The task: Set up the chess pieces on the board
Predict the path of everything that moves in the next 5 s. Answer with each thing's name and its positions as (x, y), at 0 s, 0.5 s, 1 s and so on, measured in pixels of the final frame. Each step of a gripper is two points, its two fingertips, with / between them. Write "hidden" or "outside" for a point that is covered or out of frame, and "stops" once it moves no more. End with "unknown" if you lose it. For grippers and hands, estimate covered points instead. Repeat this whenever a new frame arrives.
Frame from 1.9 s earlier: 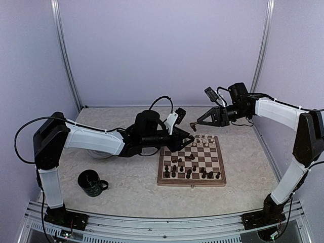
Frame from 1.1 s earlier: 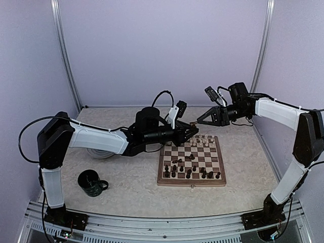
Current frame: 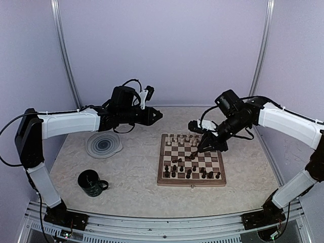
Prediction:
tall dark chess piece: (194, 154) (187, 164) (182, 171) (182, 174) stops
robot's left gripper: (160, 116)/(162, 116) (159, 122)/(161, 123) (159, 123)/(160, 123) (159, 125)/(160, 125) (159, 126)/(161, 126) (159, 126)/(161, 127) (166, 124)/(167, 125) (176, 152)/(177, 152) (178, 154)/(179, 154) (179, 154)/(179, 154) (176, 150)/(177, 149)
robot's right gripper: (199, 151)/(199, 148) (195, 170)/(194, 168) (183, 173)/(182, 171) (182, 175)/(182, 172) (182, 176)/(181, 172) (180, 176)/(178, 168) (188, 135)/(188, 127) (190, 143)/(189, 133) (184, 156)/(181, 146) (180, 156)/(177, 147) (179, 149)/(179, 147)

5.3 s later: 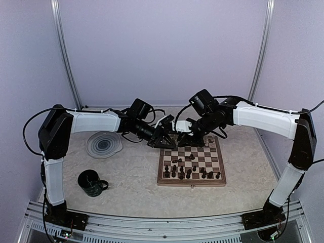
tall dark chess piece: (177, 161) (177, 161) (177, 161) (177, 161) (177, 161) (179, 163) (181, 166) stops
dark chess pawn: hidden hidden hidden (173, 151) hidden (174, 144) (167, 143) (165, 136) stops
robot's left gripper: (174, 148)/(175, 147) (175, 148)/(176, 148) (175, 151)/(176, 150) (175, 149)/(176, 148) (174, 147)/(176, 145) (174, 145)/(175, 143) (170, 134)/(173, 134) (159, 128)/(164, 130) (157, 120)/(162, 120) (159, 134)/(164, 134) (161, 134)/(166, 133)
robot's right gripper: (179, 147)/(178, 141) (177, 151)/(175, 142) (176, 153)/(174, 145) (175, 151)/(175, 147) (179, 146)/(179, 144) (181, 141)/(181, 140) (188, 144)/(188, 143) (192, 145)/(192, 141) (193, 145)/(194, 140) stops

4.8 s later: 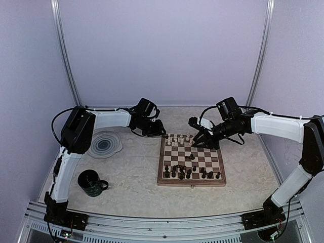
dark chess pawn: (166, 136) (166, 137) (166, 137) (166, 137) (166, 137) (166, 138) (165, 139) (160, 141) (165, 141) (168, 150) (166, 155)
robot's left gripper: (160, 134)/(165, 133) (158, 137)/(162, 136) (161, 129)/(164, 128) (161, 134)/(165, 133) (163, 137)/(166, 136) (164, 139)/(166, 138) (163, 138)/(164, 137) (159, 139)/(160, 139) (158, 140)/(160, 140) (169, 146)/(170, 147) (164, 155)/(166, 156)

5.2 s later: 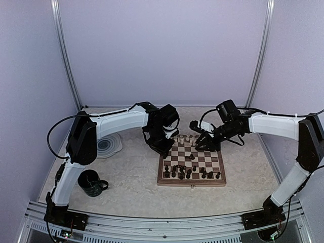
dark chess knight: (190, 157) (190, 157) (189, 157) (186, 157) (184, 157) (183, 159) stops
robot's left gripper: (164, 155)/(167, 157) (163, 152)/(169, 155) (166, 133)/(172, 135) (167, 134)/(174, 136) (168, 137)/(174, 137) (164, 135)/(170, 134) (162, 135)/(168, 135) (166, 139)/(172, 138) (163, 138)/(169, 137) (161, 140)/(167, 139) (161, 140)/(167, 139)
robot's right gripper: (196, 149)/(197, 143) (195, 154)/(195, 148) (191, 161)/(192, 156) (190, 158)/(191, 156) (190, 158)/(191, 154) (184, 160)/(185, 155) (181, 160)/(181, 156) (185, 158)/(185, 155) (185, 161)/(186, 155) (181, 162)/(182, 158) (184, 159)/(185, 156)

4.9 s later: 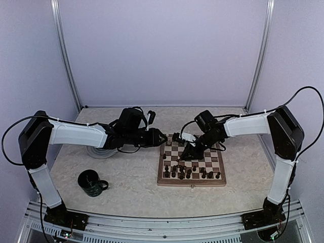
tall dark chess piece: (182, 175) (182, 175) (182, 175) (182, 175) (182, 176) (180, 170) (196, 172) stops
robot's right gripper: (183, 159)/(183, 156) (186, 156)/(186, 151) (183, 169)/(182, 163) (182, 177)/(180, 171) (181, 177)/(181, 174) (180, 171)/(180, 168) (198, 171)/(198, 169) (197, 172)/(197, 170) (197, 175)/(196, 172) (198, 164)/(197, 157) (188, 159)/(188, 153)

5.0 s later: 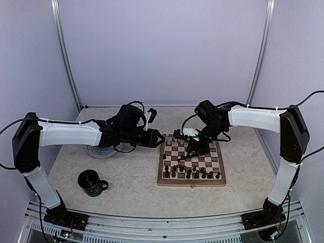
tall dark chess piece: (181, 167) (181, 167) (181, 167) (181, 167) (180, 166) (179, 164) (178, 144) (178, 144) (178, 145) (179, 150) (180, 160)
robot's left gripper: (157, 139)/(164, 140) (153, 142)/(160, 142) (143, 140)/(149, 140) (143, 140)/(149, 140) (143, 140)/(150, 139) (145, 140)/(151, 139) (162, 142)/(168, 141) (173, 141)/(177, 140) (175, 142)/(176, 142) (180, 145)/(181, 145) (183, 161)/(185, 163)
robot's right gripper: (187, 157)/(188, 152) (185, 165)/(184, 160) (185, 169)/(185, 163) (185, 169)/(184, 165) (184, 168)/(184, 165) (184, 164)/(184, 162) (183, 146)/(183, 143) (182, 147)/(182, 145) (182, 148)/(183, 144) (203, 128)/(205, 123) (205, 130)/(207, 125)

